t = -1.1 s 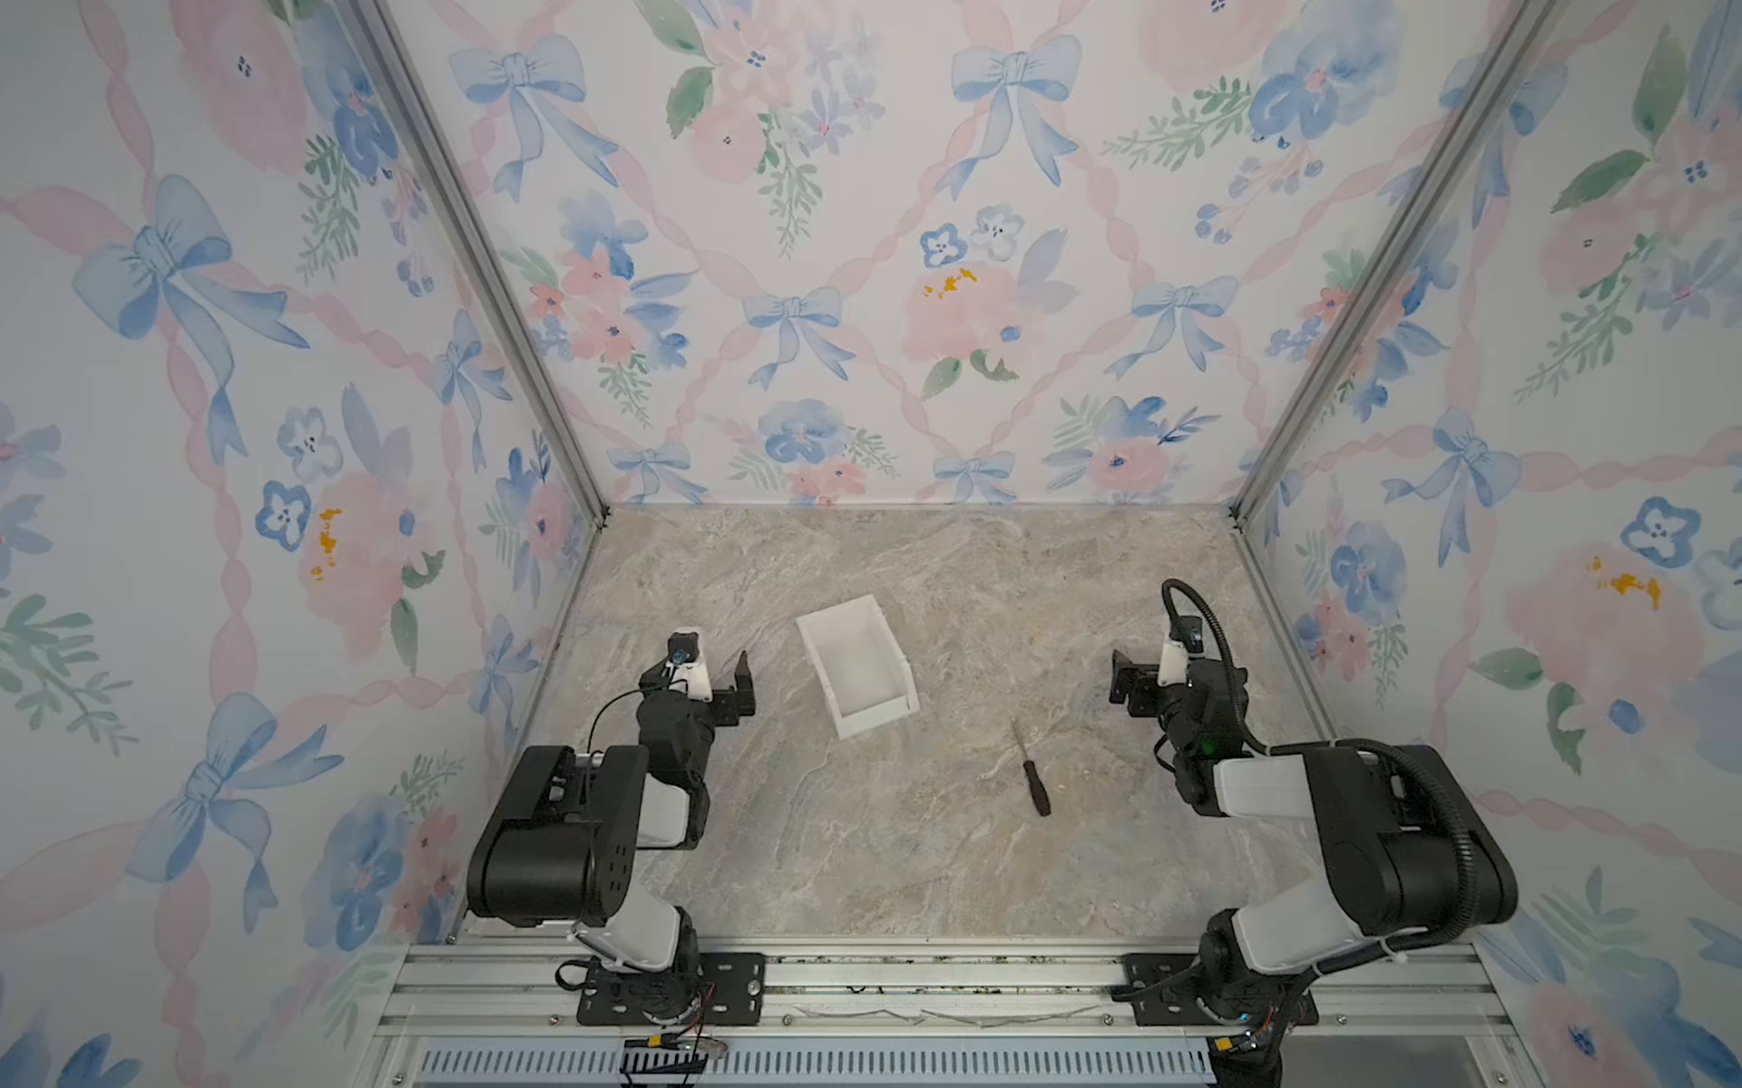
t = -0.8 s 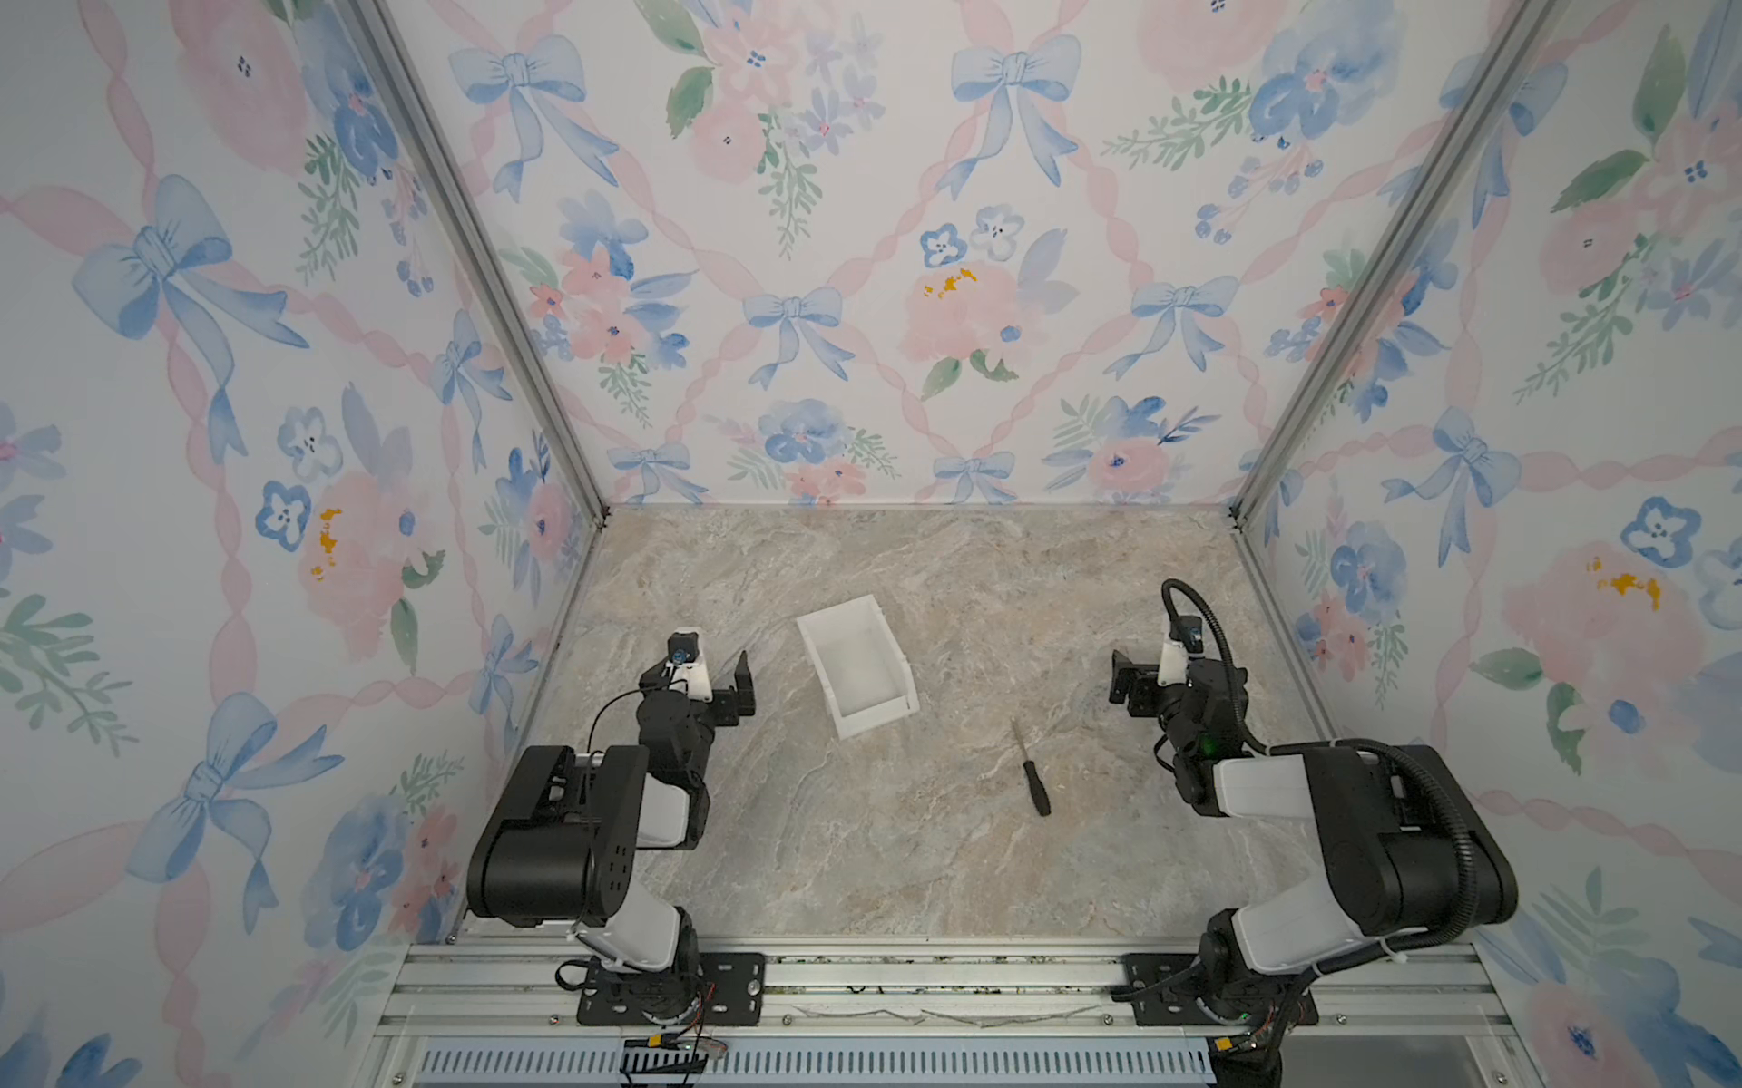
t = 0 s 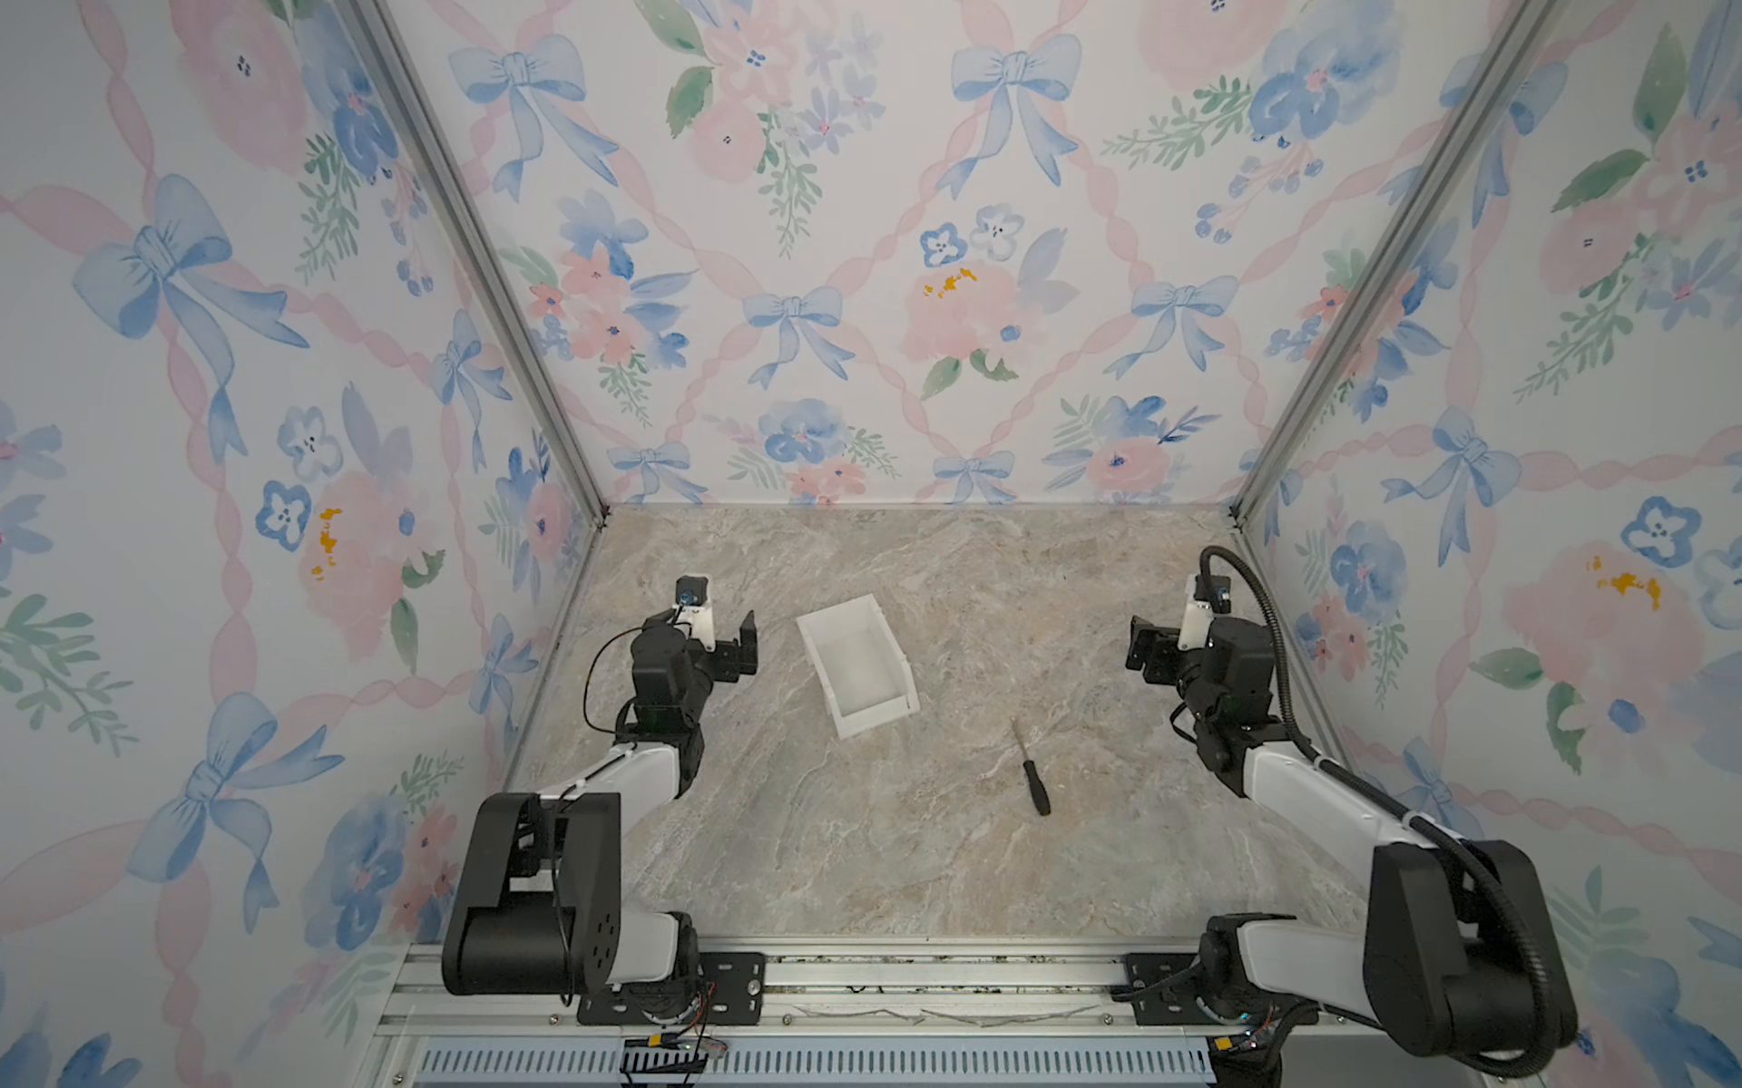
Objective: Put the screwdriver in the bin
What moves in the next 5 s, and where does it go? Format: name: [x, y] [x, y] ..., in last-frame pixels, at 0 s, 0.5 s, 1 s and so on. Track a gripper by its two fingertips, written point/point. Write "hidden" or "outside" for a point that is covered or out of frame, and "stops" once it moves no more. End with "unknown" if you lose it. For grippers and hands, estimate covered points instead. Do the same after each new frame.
black-handled screwdriver: [1032, 775] [1032, 775] [1032, 775] [1032, 775] hidden hidden [930, 651] [867, 650] [849, 659] [850, 669] [852, 683]
left gripper: [751, 609]/[749, 631] [746, 634]/[738, 658] [749, 688]/[738, 715] [749, 688]/[738, 715] [751, 688]/[740, 713] [749, 685]/[738, 712] [750, 680]/[739, 707] stops
right gripper: [1132, 639]/[1135, 617] [1021, 781]/[1042, 770] [1029, 800]/[1053, 792] [1026, 798]/[1044, 793] [1019, 790]/[1036, 784] [1002, 742]/[1018, 737] [932, 675]/[948, 670] [872, 674]/[888, 669] [852, 681]/[868, 675] [849, 685]/[866, 679] [860, 674]/[881, 661]

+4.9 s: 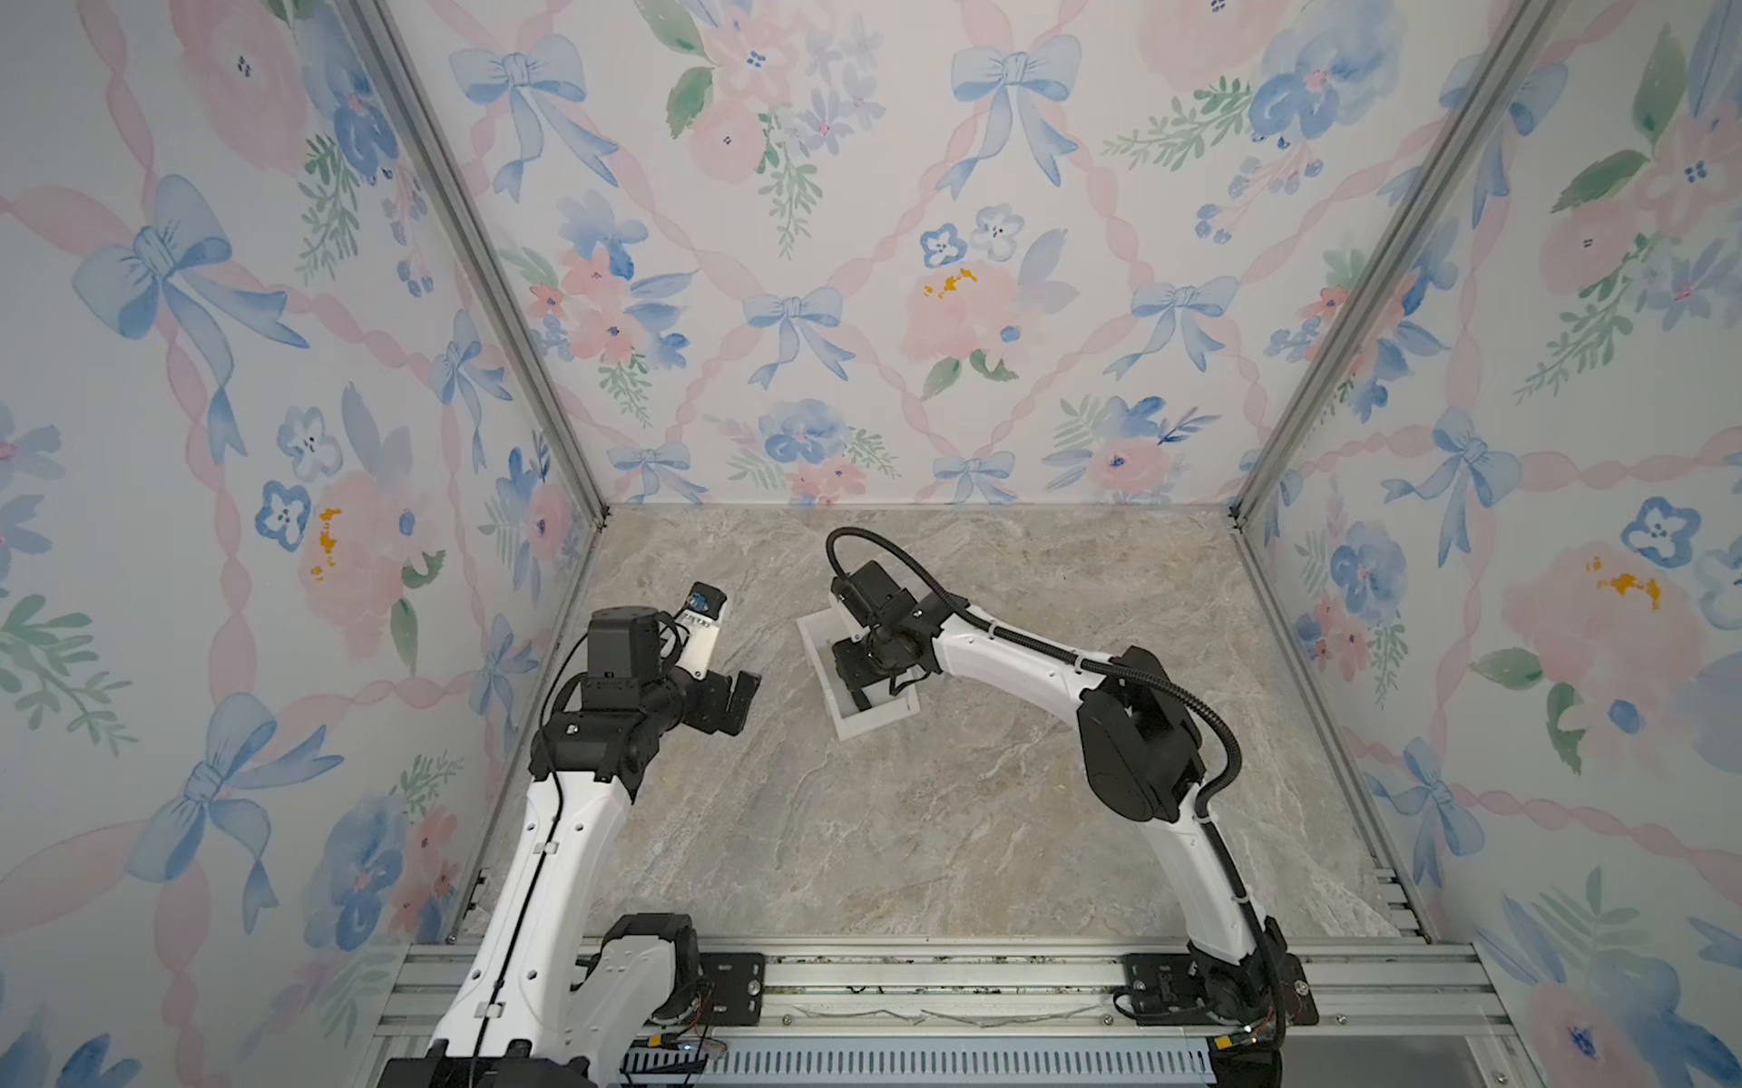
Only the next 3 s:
left gripper: [757, 675]/[746, 702] [757, 639]/[751, 661] [753, 638]/[751, 660] [739, 685]/[739, 706] [733, 662]/[735, 684] stops
right gripper: [844, 683]/[868, 672] [969, 613]/[962, 590] [1121, 684]/[1123, 659] [1150, 709]/[1160, 680] [1156, 684]/[1167, 656] [1128, 675]/[1131, 652] [1116, 675]/[1116, 653]

